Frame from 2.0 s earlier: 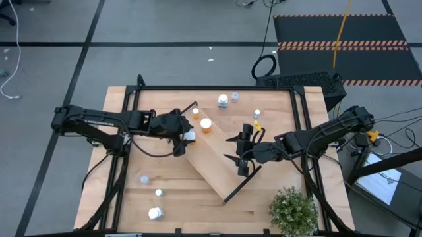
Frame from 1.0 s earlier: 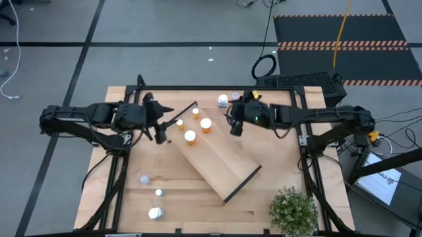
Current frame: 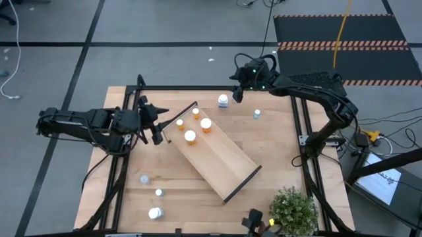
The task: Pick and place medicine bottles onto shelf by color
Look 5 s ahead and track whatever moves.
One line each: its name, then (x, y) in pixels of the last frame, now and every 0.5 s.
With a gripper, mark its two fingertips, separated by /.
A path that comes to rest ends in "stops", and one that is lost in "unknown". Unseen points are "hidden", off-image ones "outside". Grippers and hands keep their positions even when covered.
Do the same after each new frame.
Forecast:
white square medicine bottle: (223, 101) (223, 101) (223, 101) (223, 101) (223, 102) (223, 103) (224, 99) (229, 99) (230, 115) (225, 128) (224, 132)
robot's right gripper: (225, 87)/(229, 78) (222, 95)/(225, 87) (221, 101)/(224, 91) (219, 103)/(222, 93) (222, 106)/(224, 98) (221, 104)/(223, 99) (222, 100)/(225, 94) (226, 100)/(230, 94) (228, 116)/(233, 110) (223, 130)/(227, 123) (223, 133)/(227, 126)

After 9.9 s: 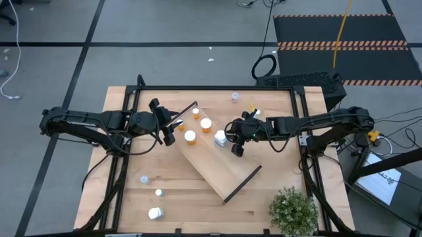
robot's left gripper: (179, 113)/(183, 121) (180, 119)/(183, 127) (175, 147)/(176, 157) (170, 193)/(169, 204) (160, 212)/(155, 222) (160, 212)/(148, 226) (161, 210)/(148, 220) (161, 210)/(149, 219) (162, 209)/(153, 216) (167, 209)/(160, 218) (181, 200)/(177, 213)
robot's right gripper: (226, 135)/(226, 133) (230, 133)/(231, 130) (241, 139)/(241, 136) (242, 140)/(242, 137) (242, 142)/(242, 139) (242, 146)/(242, 143) stops

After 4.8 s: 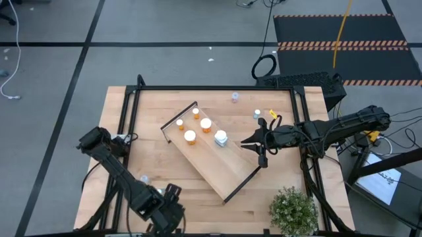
white square medicine bottle: hidden (198, 184) hidden hidden hidden hidden hidden (206, 149) stops
robot's left gripper: (175, 207)/(170, 218) (188, 185)/(188, 199) (199, 156)/(204, 166) (199, 151)/(206, 160) (199, 148)/(207, 156) (198, 141)/(205, 149) (197, 139)/(205, 147) (200, 141)/(208, 150) (199, 144)/(207, 153) stops
robot's right gripper: (241, 146)/(241, 143) (241, 148)/(241, 145) (240, 152)/(240, 149) (239, 147)/(239, 144) (240, 142)/(239, 139) (241, 142)/(241, 139) (241, 141)/(241, 138) (243, 140)/(243, 137) (245, 138)/(245, 135) stops

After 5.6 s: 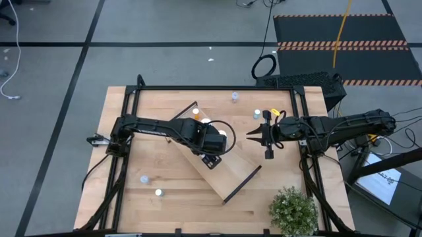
robot's left gripper: (200, 145)/(208, 155) (202, 145)/(212, 156) (201, 144)/(211, 154) (196, 135)/(202, 145) (182, 121)/(185, 129) (184, 137)/(186, 145) (177, 142)/(180, 150) (177, 142)/(180, 150) (177, 143)/(180, 150) (175, 149)/(177, 157) (175, 143)/(177, 151)
robot's right gripper: (247, 138)/(247, 135) (247, 138)/(247, 135) (247, 138)/(247, 135) (246, 138)/(246, 135) (233, 155)/(232, 152) (215, 163)/(215, 161) (211, 158)/(211, 157) (211, 156)/(211, 155) (217, 156)/(217, 155) (237, 140)/(237, 139) (244, 117)/(245, 116)

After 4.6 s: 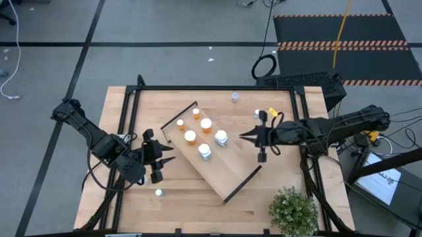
robot's left gripper: (174, 149)/(176, 157) (175, 141)/(178, 149) (177, 126)/(180, 134) (174, 125)/(177, 132) stops
robot's right gripper: (240, 137)/(240, 136) (245, 113)/(245, 112) (239, 96)/(239, 95) (231, 95)/(233, 91) (230, 98)/(237, 90) (231, 99)/(236, 93) (231, 100)/(236, 95) (231, 100)/(234, 97) (230, 104)/(231, 102) (234, 106)/(234, 106) (234, 109)/(234, 109)

